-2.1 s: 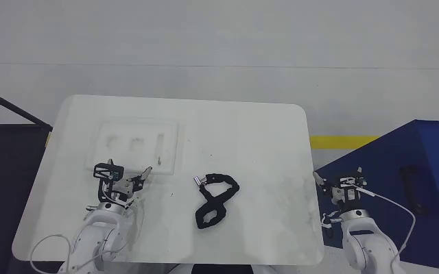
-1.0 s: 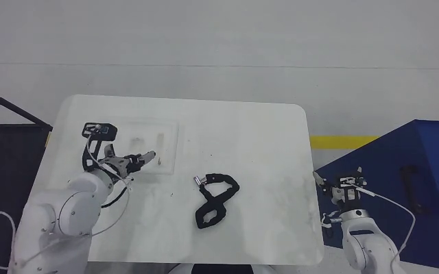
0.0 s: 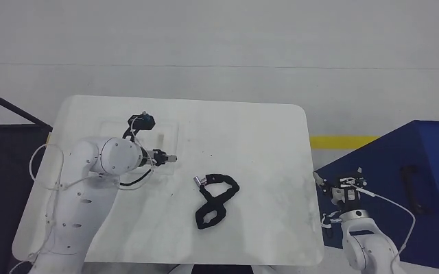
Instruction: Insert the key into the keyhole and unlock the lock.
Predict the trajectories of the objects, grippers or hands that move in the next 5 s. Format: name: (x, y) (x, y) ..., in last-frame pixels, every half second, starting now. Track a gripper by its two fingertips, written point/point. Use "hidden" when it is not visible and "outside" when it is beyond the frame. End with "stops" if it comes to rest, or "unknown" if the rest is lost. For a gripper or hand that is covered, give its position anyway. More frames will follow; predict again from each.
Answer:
small metal key: hidden hidden hidden hidden (158, 161) (147, 158) (139, 156) stops
robot's left gripper: (139, 155)/(178, 158) (142, 156)/(177, 160) (152, 160)/(164, 162) (157, 159)/(163, 160) (156, 156)/(156, 156) (153, 147)/(153, 147) (131, 155)/(130, 155) stops
robot's right gripper: (311, 174)/(355, 168) (311, 174)/(355, 168) (311, 174)/(355, 168) (311, 174)/(355, 168) (311, 174)/(355, 168) (311, 174)/(355, 168) (311, 174)/(355, 168) (311, 174)/(355, 168) (259, 196)/(300, 173) (229, 206)/(267, 179) (187, 219)/(218, 187)

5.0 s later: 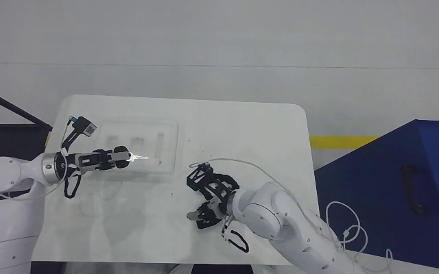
black chain lock with silver cylinder: (215, 199) (215, 199) (215, 199) (215, 199) (215, 199) (214, 199) (213, 200) (209, 200) (204, 202) (192, 200) (190, 202)
robot's right gripper: (187, 219)/(218, 187) (194, 216)/(229, 190) (188, 212)/(215, 191) (194, 204)/(217, 189) (198, 202)/(216, 191) (200, 199)/(216, 189) (206, 194)/(206, 194) (199, 193)/(200, 192) (197, 199)/(197, 199) (176, 203)/(176, 203) (181, 201)/(181, 201)

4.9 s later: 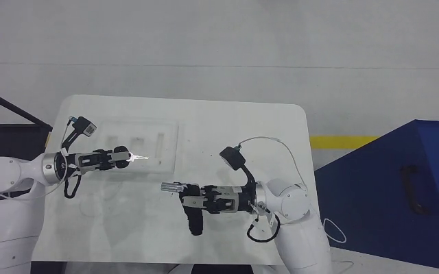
small metal key: (136, 158) (137, 157) (137, 161) (136, 172) (138, 179) (144, 181) (148, 181) (149, 180) stops
robot's left gripper: (132, 155)/(132, 155) (132, 155)/(132, 155) (136, 159)/(136, 159) (136, 161)/(136, 161) (131, 176)/(131, 176) (137, 179)/(136, 179) (142, 177)/(142, 177) (145, 177)/(145, 177) (144, 178)/(144, 178) stops

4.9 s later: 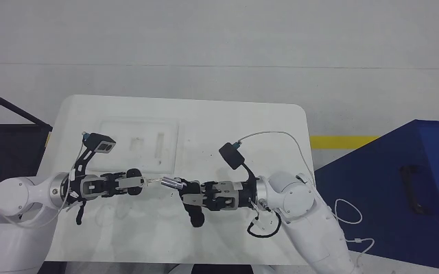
small metal key: (151, 182) (152, 183) (151, 184) (146, 184) (142, 185) (141, 187) (143, 192) (142, 197) (141, 201) (141, 204) (142, 205)
black chain lock with silver cylinder: (190, 198) (190, 200) (190, 204) (188, 209) (189, 205) (189, 205) (189, 211) (190, 213) (190, 215) stops
robot's left gripper: (145, 181)/(145, 181) (142, 182)/(142, 182) (145, 185)/(145, 185) (140, 187)/(139, 187) (143, 191)/(143, 191) (135, 190)/(135, 190) (136, 195)/(136, 195) (132, 193)/(132, 193) (133, 202)/(133, 202) stops
robot's right gripper: (181, 199)/(181, 198) (181, 201)/(181, 200) (180, 204)/(180, 203) (179, 216)/(179, 215) (182, 201)/(182, 200) (180, 211)/(180, 210) (182, 212)/(182, 212) (182, 212)/(181, 212) (181, 216)/(181, 215) (180, 218)/(179, 218) (178, 220)/(178, 219)

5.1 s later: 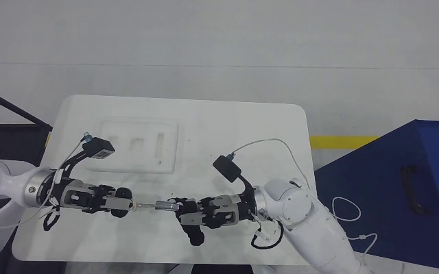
small metal key: (143, 206) (143, 206) (147, 207) (151, 208) (155, 209) (156, 210) (156, 210) (157, 208) (162, 202) (165, 197) (167, 193)
black chain lock with silver cylinder: (187, 218) (188, 219) (188, 219) (188, 219) (189, 219) (189, 217) (189, 217) (189, 216) (192, 211) (193, 209) (194, 207)
robot's left gripper: (134, 205)/(133, 205) (135, 206)/(135, 206) (136, 207)/(136, 207) (140, 212)/(140, 212) (151, 210)/(151, 210) (151, 211)/(151, 212) (151, 211)/(151, 212) (151, 211)/(151, 212) (159, 205)/(159, 206) (162, 195)/(162, 195) (162, 196)/(162, 197)
robot's right gripper: (178, 220)/(178, 219) (178, 221)/(178, 220) (179, 222)/(178, 221) (179, 224)/(179, 223) (179, 223)/(179, 222) (179, 221)/(179, 220) (179, 221)/(179, 220) (179, 221)/(179, 220) (181, 213)/(181, 212) stops

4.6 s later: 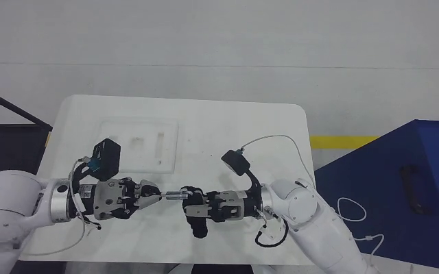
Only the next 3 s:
small metal key: (166, 196) (167, 192) (169, 189) (172, 183) (176, 177) (180, 178) (189, 182)
black chain lock with silver cylinder: (193, 208) (194, 207) (194, 206) (194, 204) (196, 201) (201, 203) (206, 206)
robot's left gripper: (162, 194)/(162, 195) (162, 196)/(162, 197) (165, 187)/(166, 188) (165, 181)/(165, 182) (92, 135)/(95, 171) (90, 134)/(86, 171) (90, 134)/(86, 171)
robot's right gripper: (183, 211)/(183, 211) (182, 210)/(182, 209) (184, 207)/(184, 207) (183, 207)/(183, 207) (198, 192)/(198, 191) (196, 193)/(196, 194) (202, 184)/(207, 188)

